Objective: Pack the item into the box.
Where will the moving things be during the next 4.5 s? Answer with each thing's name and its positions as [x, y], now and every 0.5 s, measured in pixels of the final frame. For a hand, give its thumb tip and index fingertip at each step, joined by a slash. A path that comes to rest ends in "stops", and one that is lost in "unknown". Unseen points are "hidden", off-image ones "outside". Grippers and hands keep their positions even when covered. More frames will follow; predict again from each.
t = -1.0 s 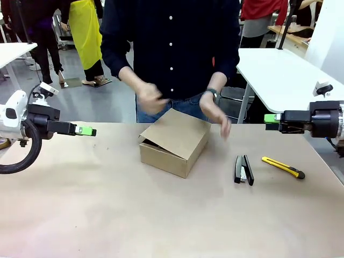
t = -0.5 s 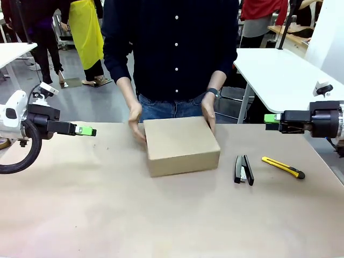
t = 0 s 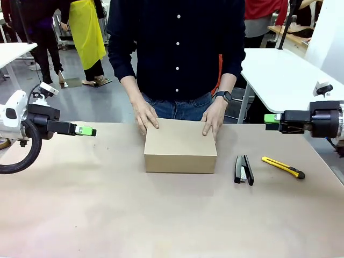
hand on the left: [157, 117]/[157, 127] [158, 119]/[158, 129] [160, 121]/[158, 130] [161, 124]/[158, 132] outside outside outside outside outside outside

